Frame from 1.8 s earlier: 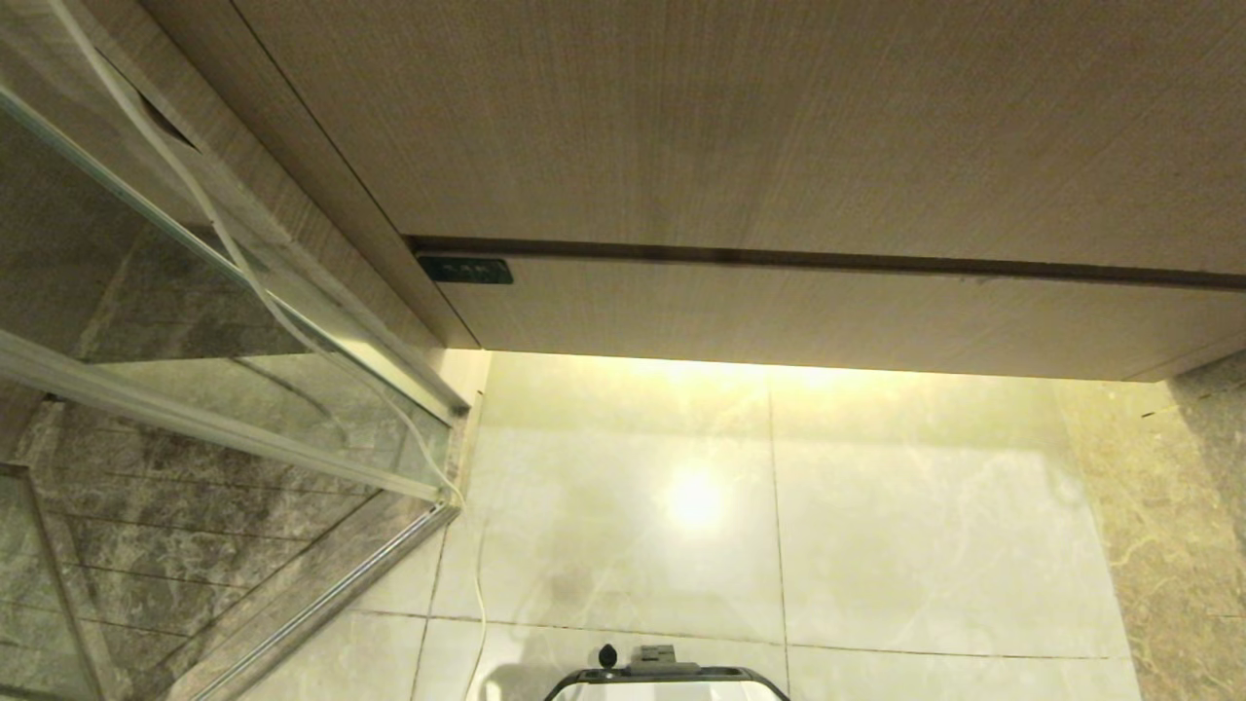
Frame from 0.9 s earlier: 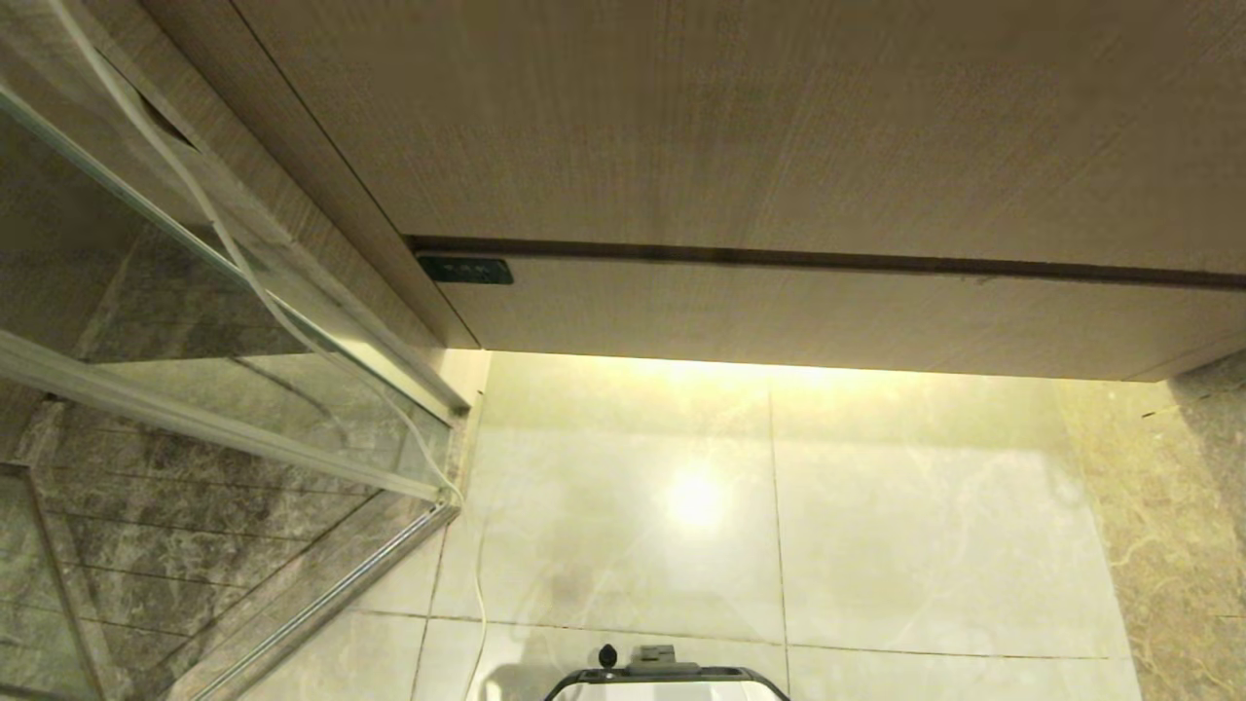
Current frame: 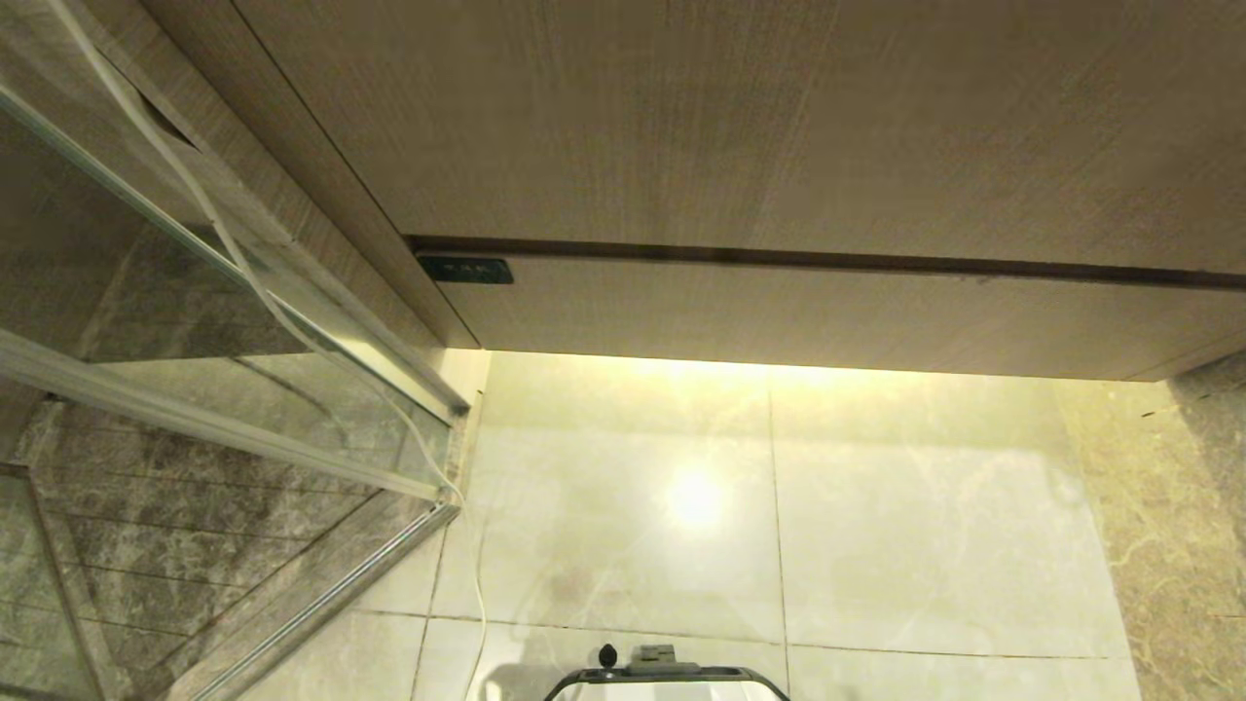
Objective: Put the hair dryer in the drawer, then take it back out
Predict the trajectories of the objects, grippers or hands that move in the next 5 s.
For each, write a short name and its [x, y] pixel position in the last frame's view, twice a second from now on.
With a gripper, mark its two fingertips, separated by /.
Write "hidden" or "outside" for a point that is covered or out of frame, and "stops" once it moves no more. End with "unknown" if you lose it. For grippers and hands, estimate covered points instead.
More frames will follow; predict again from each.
robot's right gripper: outside outside outside [1197, 425]/[1205, 385] [1144, 546]/[1161, 427] [1065, 491]/[1103, 369] [963, 417]/[1016, 314] [928, 406]/[981, 308] [941, 430]/[973, 324] [944, 431]/[971, 326] [932, 407]/[963, 306]

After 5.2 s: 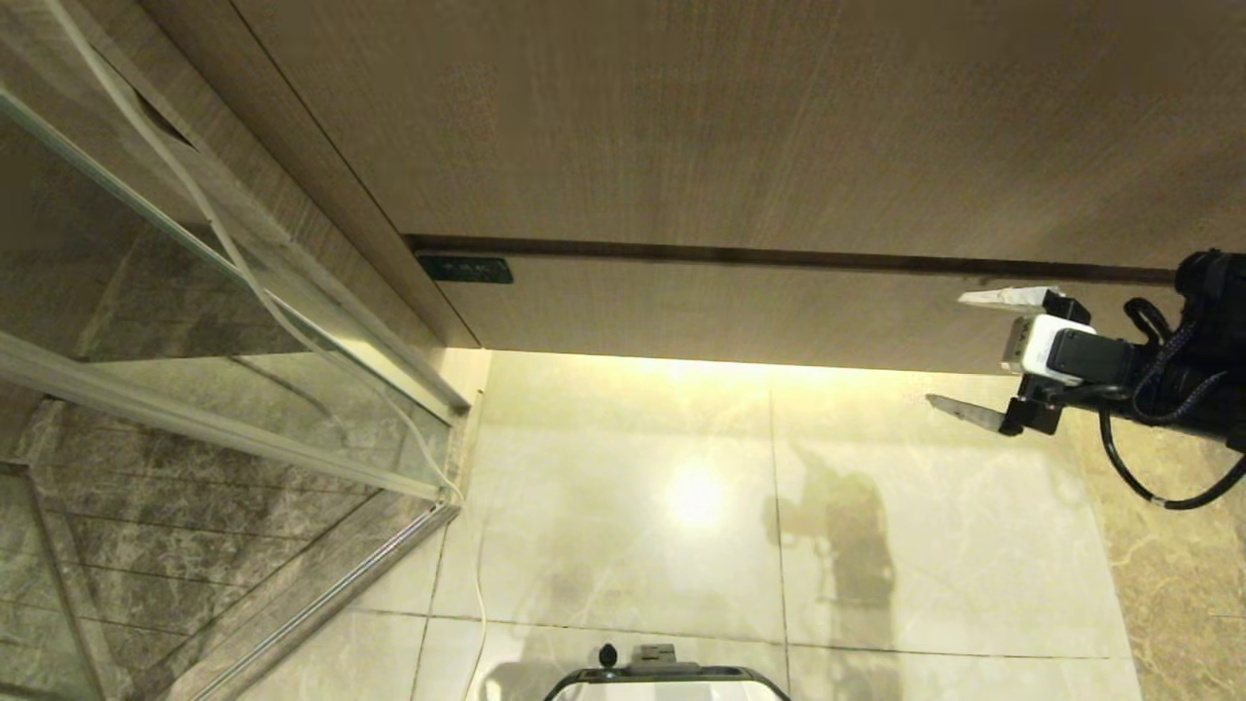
robot's right gripper: [928, 404]/[959, 305] [922, 390]/[953, 294] [916, 377]/[950, 283] [911, 364]/[946, 272] [905, 360]/[940, 271] [895, 365]/[929, 280] [891, 380]/[925, 296] [891, 391]/[926, 310] [891, 396]/[926, 315] [892, 401]/[927, 319] [894, 412]/[927, 329]

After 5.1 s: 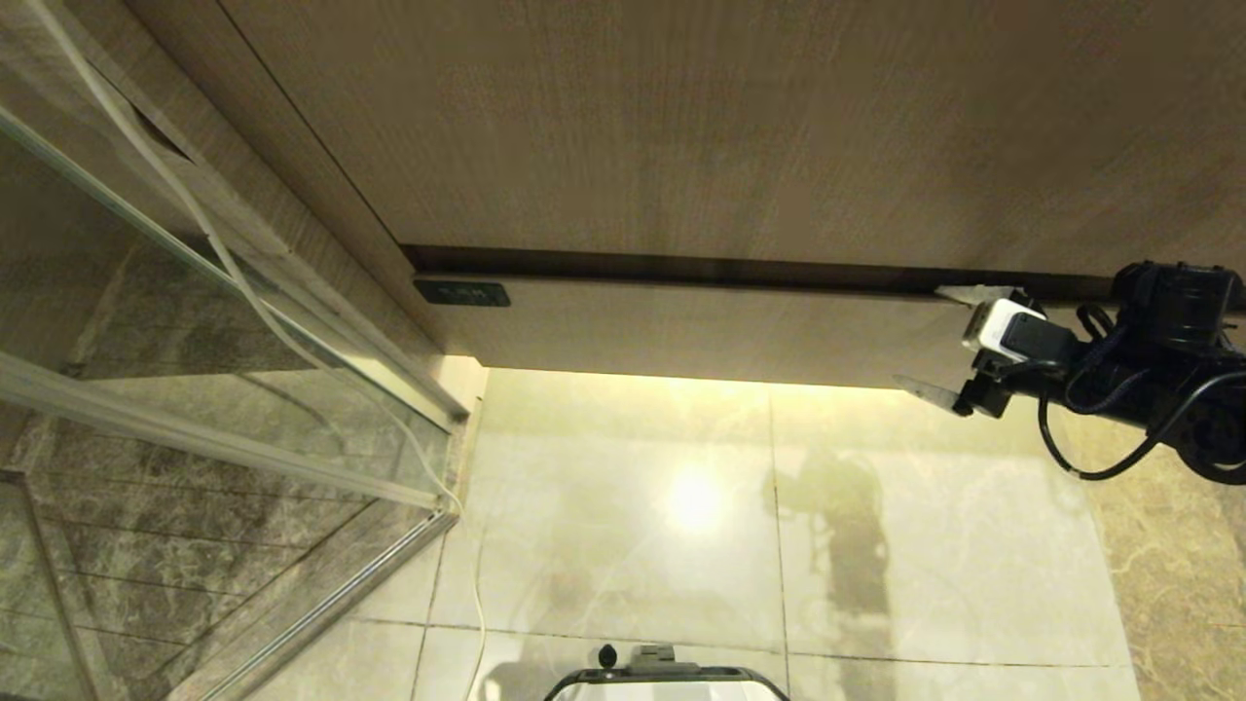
wooden drawer: [818, 337] [818, 347] [818, 361] [818, 362] [818, 366] [818, 371] [818, 373] [818, 368] [818, 372] [818, 385] [818, 400]
robot's right gripper: [894, 412]/[927, 329] [893, 422]/[924, 338] [892, 429]/[922, 346] [895, 435]/[924, 349] [902, 419]/[934, 331] [915, 417]/[949, 325] [924, 402]/[958, 321] [966, 367]/[967, 364] [973, 367]/[974, 364] [969, 392]/[970, 390] [966, 398]/[968, 396]

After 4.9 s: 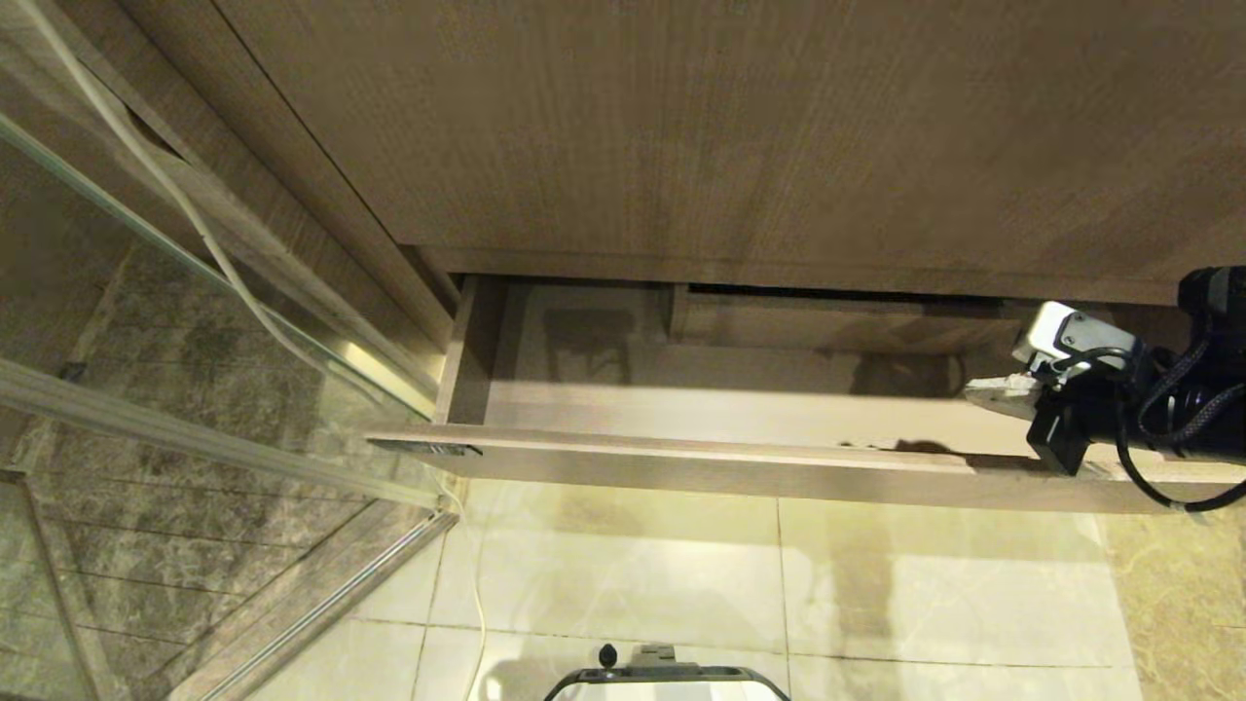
wooden drawer: [818, 397] [818, 417] [818, 454] [818, 478] [818, 491] stops
robot's right gripper: [966, 398]/[967, 396] [998, 376]/[999, 374] [1081, 374]/[1083, 373] [1160, 382]/[1162, 381] [1167, 404]/[1170, 403] [1176, 410]/[1179, 409] outside outside outside outside outside

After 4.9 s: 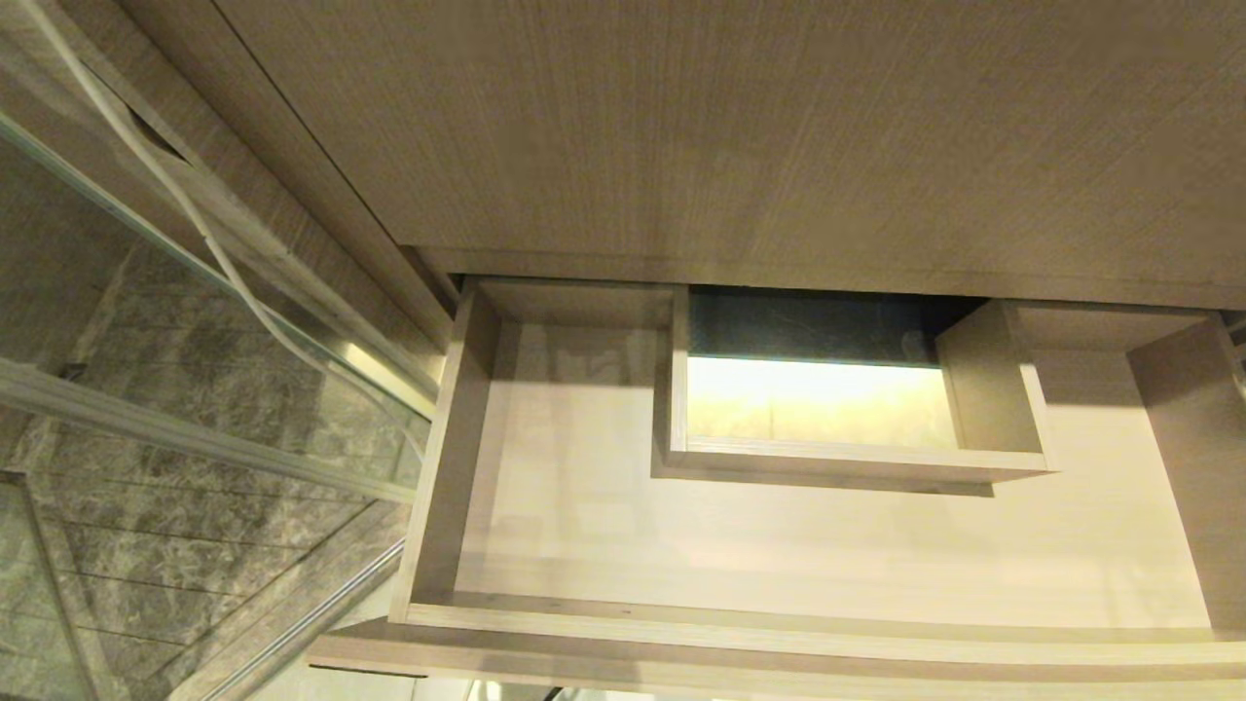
wooden drawer: [818, 491] [818, 491] [818, 491] [818, 491] [818, 491] [812, 490] [787, 488] [761, 486] [707, 480] [681, 479] [681, 480]

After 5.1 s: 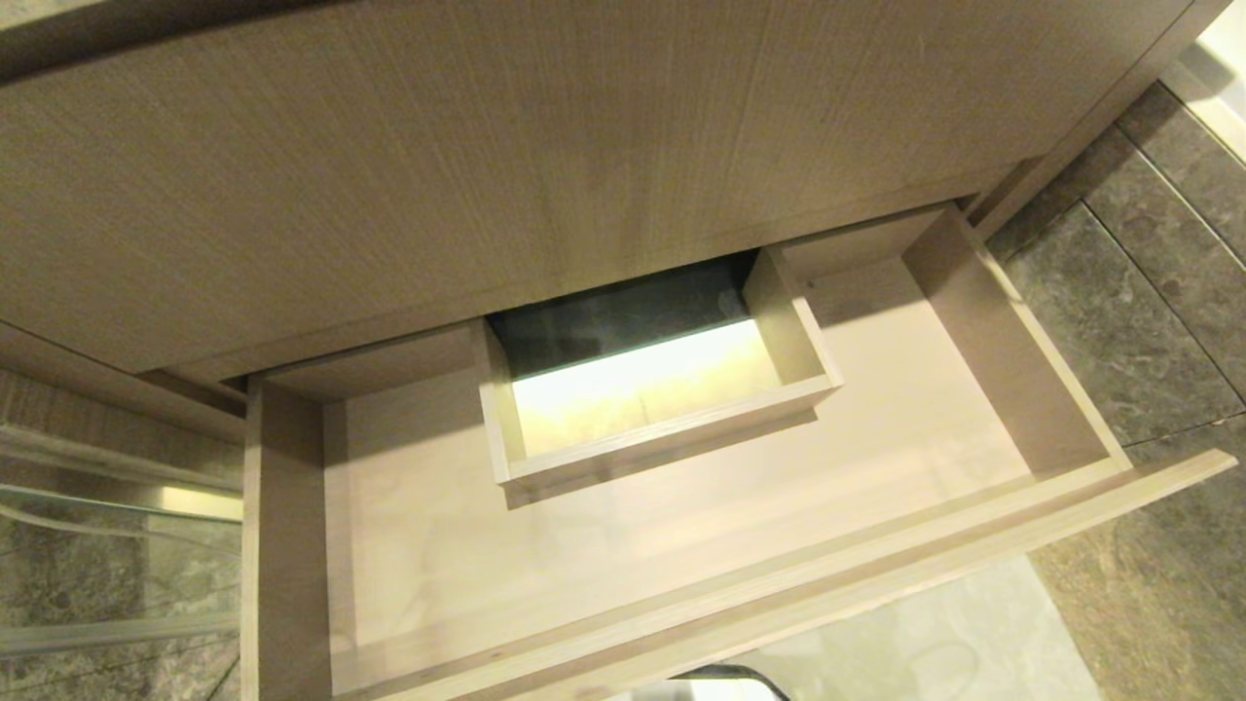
wooden drawer: [681, 481] [681, 486] [682, 492] [702, 501] [789, 522] [812, 532] [789, 524] [731, 506] [692, 500] stops

